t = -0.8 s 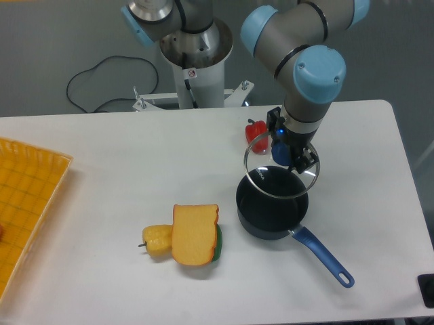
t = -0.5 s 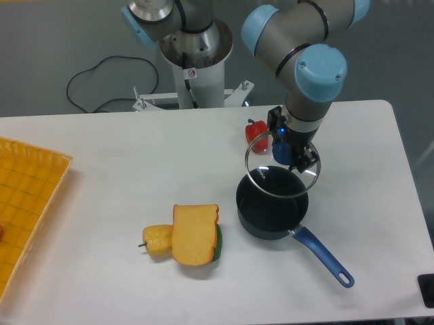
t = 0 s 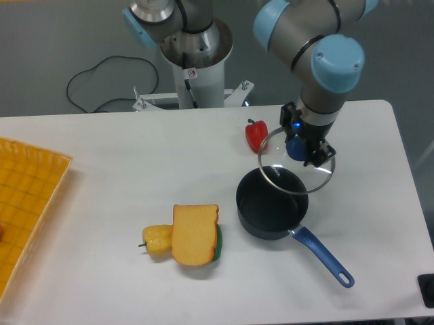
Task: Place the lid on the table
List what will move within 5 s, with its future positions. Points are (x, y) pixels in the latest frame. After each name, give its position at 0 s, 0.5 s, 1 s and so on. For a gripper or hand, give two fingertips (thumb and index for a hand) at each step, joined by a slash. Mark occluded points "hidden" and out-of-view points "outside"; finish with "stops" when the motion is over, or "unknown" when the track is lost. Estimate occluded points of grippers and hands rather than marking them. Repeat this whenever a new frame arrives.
glass lid with blue knob: (296, 161) (315, 163) (334, 165) (344, 168) (347, 171) (347, 173) (346, 176) (344, 178) (341, 178) (339, 179) (337, 179)
human hand: outside outside outside outside outside outside outside outside outside (327, 276)/(351, 279) (296, 286)/(306, 285)
gripper: (306, 161)/(292, 145) (322, 162)/(310, 146) (343, 163)/(331, 146) (358, 168)/(346, 152) (356, 173)/(345, 157) (358, 174)/(347, 159) (357, 178)/(346, 162) (353, 179)/(342, 163) (350, 179)/(339, 163) (347, 180)/(336, 163) (348, 181)/(335, 161)

